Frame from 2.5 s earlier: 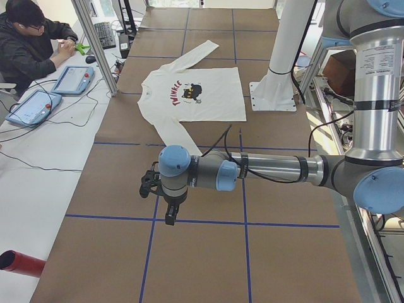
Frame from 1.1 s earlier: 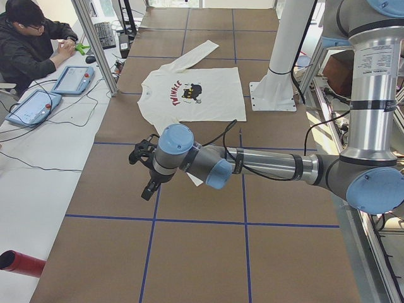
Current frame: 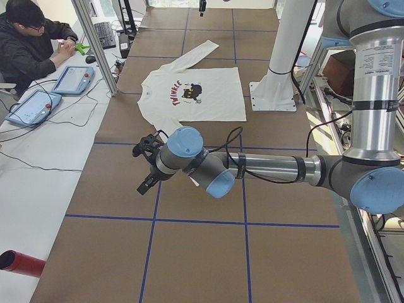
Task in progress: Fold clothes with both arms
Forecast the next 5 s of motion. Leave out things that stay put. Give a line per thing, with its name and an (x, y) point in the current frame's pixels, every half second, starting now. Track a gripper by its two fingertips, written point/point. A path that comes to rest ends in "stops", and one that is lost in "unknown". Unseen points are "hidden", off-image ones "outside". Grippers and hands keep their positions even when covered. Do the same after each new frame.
robot's left gripper: (143, 190)/(159, 173) (143, 190)/(160, 173) (144, 190)/(160, 174) (144, 190)/(161, 174) (144, 191)/(161, 174) (145, 191)/(162, 174) (145, 191)/(162, 175) (145, 193)/(162, 176) (146, 194)/(162, 178) (146, 197)/(162, 180) (147, 199)/(162, 182)
robot's right gripper: (201, 17)/(200, 12) (204, 32)/(204, 28) (207, 39)/(207, 36) (208, 42)/(208, 38) (208, 43)/(208, 40) (208, 42)/(208, 42) (206, 41)/(206, 41) (196, 41)/(196, 41) (177, 49)/(177, 49) (165, 66)/(165, 66) (170, 91)/(170, 91)

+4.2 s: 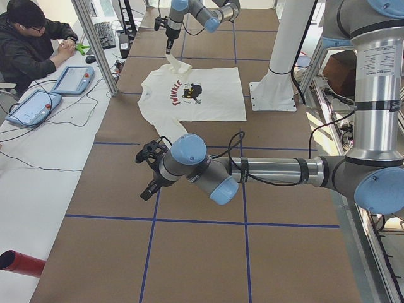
robot's left gripper: (146, 195)/(162, 178) (146, 198)/(162, 181) (147, 200)/(163, 182) (148, 200)/(163, 183) (148, 200)/(163, 183) (145, 195)/(161, 178) (149, 183)/(166, 169) (171, 189)/(185, 174) (187, 179)/(199, 166) (199, 177)/(210, 166) (208, 177)/(218, 167)
robot's right gripper: (168, 54)/(168, 54) (167, 81)/(167, 81) (171, 97)/(171, 96) (171, 101)/(171, 101) (169, 103)/(171, 98) (161, 94)/(165, 84) (159, 61)/(161, 53) (167, 35)/(166, 28) (179, 24)/(177, 17) (186, 21)/(185, 15) (188, 21)/(186, 15)

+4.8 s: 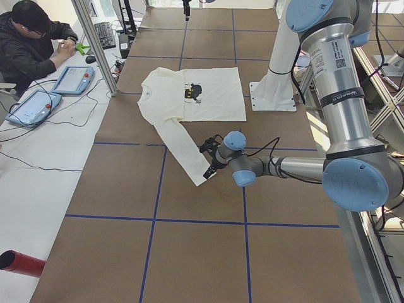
robot's left gripper: (206, 176)/(216, 166) (209, 177)/(218, 168) (210, 176)/(216, 170) (211, 176)/(216, 171) (211, 176)/(216, 171) (213, 174)/(214, 173) (212, 172)/(212, 172) (207, 168)/(207, 168) (189, 152)/(189, 152) (171, 121)/(171, 121) (158, 87)/(158, 87)

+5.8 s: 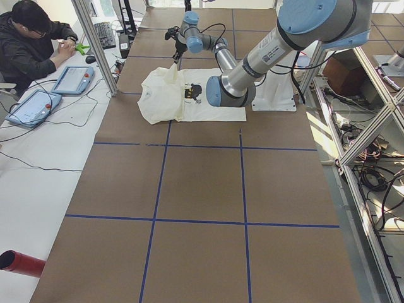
robot's left gripper: (176, 63)/(176, 63) (184, 67)/(184, 67) (186, 67)/(187, 65) (173, 71)/(180, 61) (160, 87)/(169, 78) (150, 104)/(163, 96) (149, 109)/(162, 100) stops
robot's right gripper: (189, 20)/(187, 13) (188, 19)/(187, 13) (188, 19)/(186, 13) (185, 21)/(182, 15) (182, 37)/(179, 29) (178, 62)/(177, 53) (175, 79)/(175, 70) (177, 84)/(177, 76) (178, 85)/(178, 78) stops

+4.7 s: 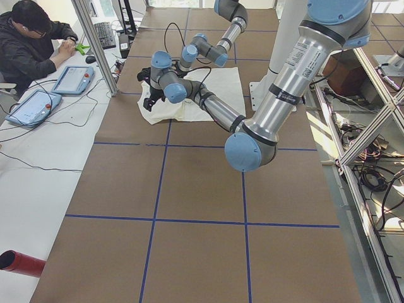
robot's left gripper: (150, 110)/(163, 102) (150, 110)/(163, 102) (150, 110)/(163, 102) (150, 111)/(163, 102) (151, 109)/(163, 100) (151, 109)/(163, 99) (151, 108)/(163, 99) (151, 108)/(163, 99) (164, 112)/(172, 100) (199, 112)/(202, 98) (228, 113)/(226, 101)
robot's right gripper: (178, 84)/(178, 79) (177, 83)/(177, 81) (177, 86)/(177, 81) (177, 84)/(177, 82) (174, 79)/(174, 79) (174, 70)/(174, 70) (172, 66)/(172, 66) (171, 72)/(170, 66) (182, 68)/(182, 61) (207, 64)/(209, 58) (225, 66)/(227, 62)

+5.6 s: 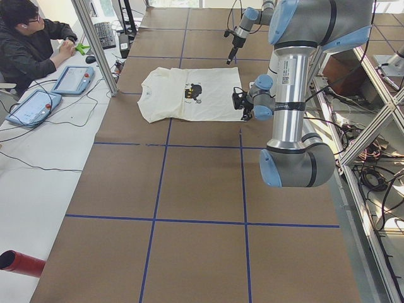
robot's left gripper: (242, 120)/(240, 110) (244, 123)/(242, 114) (244, 121)/(243, 115) (244, 121)/(243, 116) (244, 122)/(243, 117) (244, 120)/(244, 118) (244, 119)/(244, 118) (243, 115)/(243, 115) (240, 114)/(240, 114) stops
robot's right gripper: (227, 65)/(230, 61) (228, 65)/(230, 61) (228, 65)/(230, 62) (228, 65)/(231, 62) (228, 65)/(231, 62) (228, 65)/(231, 62) (229, 65)/(231, 62) (231, 66)/(234, 62) (234, 66)/(236, 62) (235, 68)/(237, 65) (236, 69)/(237, 66)

